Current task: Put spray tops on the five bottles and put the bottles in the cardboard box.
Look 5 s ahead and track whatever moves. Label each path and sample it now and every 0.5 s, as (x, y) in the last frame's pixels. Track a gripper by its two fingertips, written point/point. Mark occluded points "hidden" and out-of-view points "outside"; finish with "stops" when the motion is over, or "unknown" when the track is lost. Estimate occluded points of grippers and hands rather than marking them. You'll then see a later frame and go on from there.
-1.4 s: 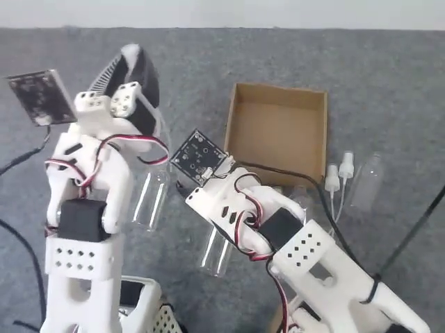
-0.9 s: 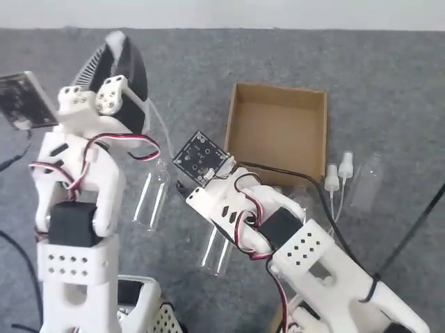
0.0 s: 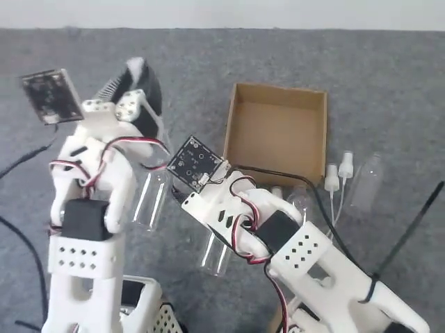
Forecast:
white spray top: (152, 107) (163, 122) (174, 136) (180, 145) (179, 144) (182, 135) (193, 112) (204, 90) (220, 82) (240, 85) (256, 87)
clear plastic bottle: (191, 185) (194, 182) (197, 178) (198, 176) (198, 174) (201, 166) (209, 146) (218, 126) hidden hidden hidden
left gripper: (129, 67)/(145, 60) (142, 87)/(159, 82) (155, 108)/(173, 104) (162, 120)/(181, 118) (157, 121)/(183, 122) (157, 124)/(188, 129) (163, 134)/(199, 142) (169, 143)/(209, 154) (169, 147)/(205, 156) (165, 146)/(193, 151) (161, 145)/(182, 147)
right gripper: (172, 187)/(193, 165) (175, 183)/(195, 159) (178, 180)/(198, 153) (180, 178)/(199, 148) (178, 176)/(198, 146) (180, 165)/(201, 137) (186, 139)/(211, 117) (192, 114)/(221, 96) (203, 98)/(235, 84) (219, 89)/(251, 77) (233, 83)/(265, 75)

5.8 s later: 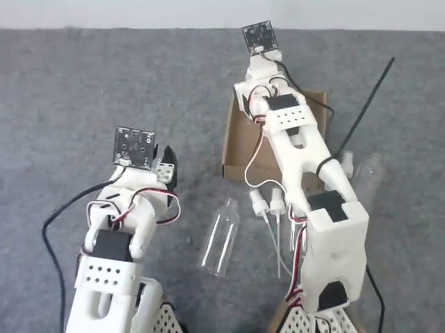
clear plastic bottle: (366, 185) (366, 185) (366, 185) (366, 185) (366, 185) (366, 185) hidden (366, 185) hidden hidden (385, 191)
right gripper: (245, 101)/(270, 95) (244, 101)/(272, 95) (243, 101)/(273, 95) (243, 101)/(274, 95) (244, 98)/(275, 92) (253, 91)/(286, 85) (329, 129)/(362, 128) (366, 165)/(391, 171) (366, 186)/(389, 191) (375, 186)/(391, 190) (362, 160)/(379, 162)

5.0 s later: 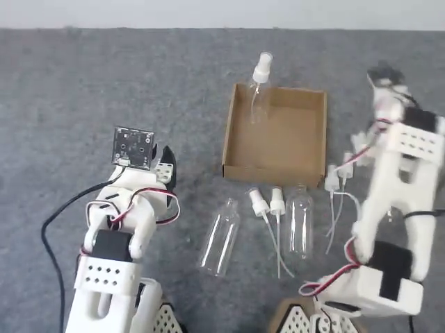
white spray top: (342, 186) (342, 186) hidden (348, 171) hidden hidden (205, 182) stops
left gripper: (156, 144)/(167, 145) (156, 144)/(167, 145) (156, 144)/(167, 145) (154, 144)/(164, 145) (138, 143)/(149, 143) (118, 140)/(129, 139) (118, 140)/(129, 139) (118, 140)/(129, 139) (125, 139)/(137, 139) (129, 139)/(139, 139) (129, 139)/(140, 140)
right gripper: (362, 160)/(379, 162) (338, 162)/(355, 163) (341, 165)/(352, 167) (333, 147)/(345, 148) (277, 133)/(289, 131) (196, 155)/(207, 151) (209, 146)/(225, 141) (287, 135)/(304, 132) (326, 162)/(343, 163) (327, 184)/(343, 185) (329, 186)/(344, 187)

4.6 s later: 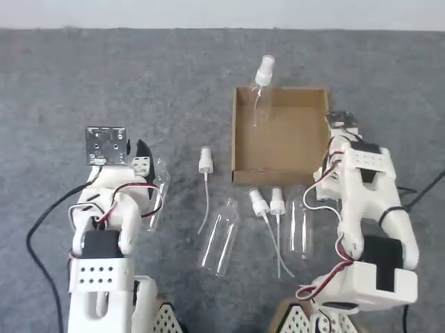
white spray top: (337, 203) (339, 202) (340, 200) (341, 199) hidden hidden hidden (167, 191) stops
left gripper: (129, 139)/(140, 139) (129, 139)/(140, 140) (129, 140)/(140, 140) (129, 140)/(140, 141) (129, 140)/(140, 141) (129, 140)/(140, 141) (129, 140)/(140, 141) (121, 138)/(132, 139) (120, 138)/(131, 138) (138, 144)/(152, 145) (162, 152)/(178, 155)
right gripper: (326, 188)/(342, 189) (330, 185)/(344, 186) (333, 182)/(346, 184) (337, 180)/(348, 181) (293, 171)/(304, 170) (249, 163)/(261, 159) (205, 154)/(218, 148) (181, 163)/(200, 155) (187, 166)/(205, 156) (257, 172)/(275, 168) (342, 180)/(360, 182)

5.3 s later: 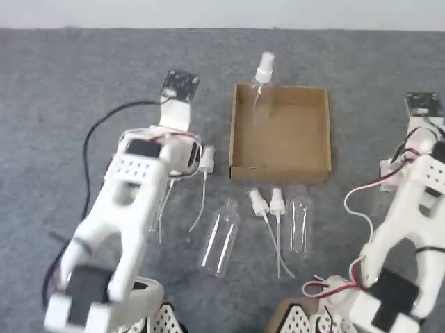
white spray top: (204, 182) (205, 182) (197, 182) (192, 173) hidden hidden hidden hidden hidden (156, 136) (152, 128)
clear plastic bottle: (383, 191) (383, 191) (383, 191) (383, 191) hidden hidden hidden hidden hidden (245, 173) (230, 178)
left gripper: (176, 157)/(194, 160) (193, 154)/(211, 159) (201, 155)/(214, 159) (200, 150)/(211, 154) (188, 154)/(200, 158) (175, 162)/(188, 166) (167, 167)/(181, 171) (165, 163)/(179, 166) (154, 137)/(171, 137) (143, 110)/(164, 107) (131, 89)/(153, 84)
right gripper: (393, 185)/(411, 191) (382, 186)/(399, 191) (380, 187)/(396, 191) (379, 187)/(397, 191) (374, 186)/(397, 192) (367, 185)/(396, 193) (366, 178)/(395, 187) (359, 166)/(384, 172) (305, 173)/(330, 167) (252, 181)/(275, 161) (213, 187)/(236, 162)

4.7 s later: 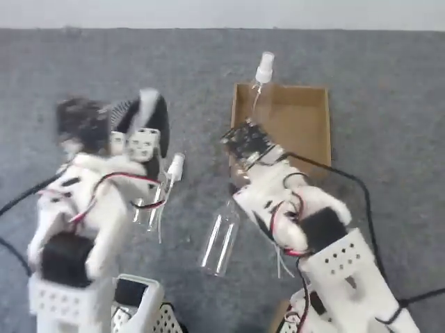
white spray top: (156, 136) (150, 122) (145, 108) (160, 123) (175, 138) (183, 150) (186, 162) (187, 167) (205, 140) (204, 113) (198, 114)
clear plastic bottle: (245, 173) (221, 182) (197, 191) (200, 190) (203, 189) (203, 189) (202, 190) (202, 190) (217, 169) (217, 147) (213, 149)
left gripper: (139, 99)/(161, 95) (126, 83)/(148, 77) (113, 66)/(136, 59) (134, 86)/(156, 81) (156, 107)/(176, 103) (161, 112)/(180, 110) (156, 108)/(173, 107) (158, 106)/(173, 107) (157, 128)/(180, 128) (172, 152)/(205, 168) (184, 158)/(219, 185)
right gripper: (230, 184)/(254, 159) (201, 189)/(225, 164) (172, 194)/(195, 169) (174, 191)/(197, 163) (177, 188)/(198, 157) (177, 188)/(199, 156) (176, 188)/(199, 158) (176, 189)/(200, 160) (192, 162)/(222, 142) (191, 136)/(223, 119) (185, 138)/(217, 119)

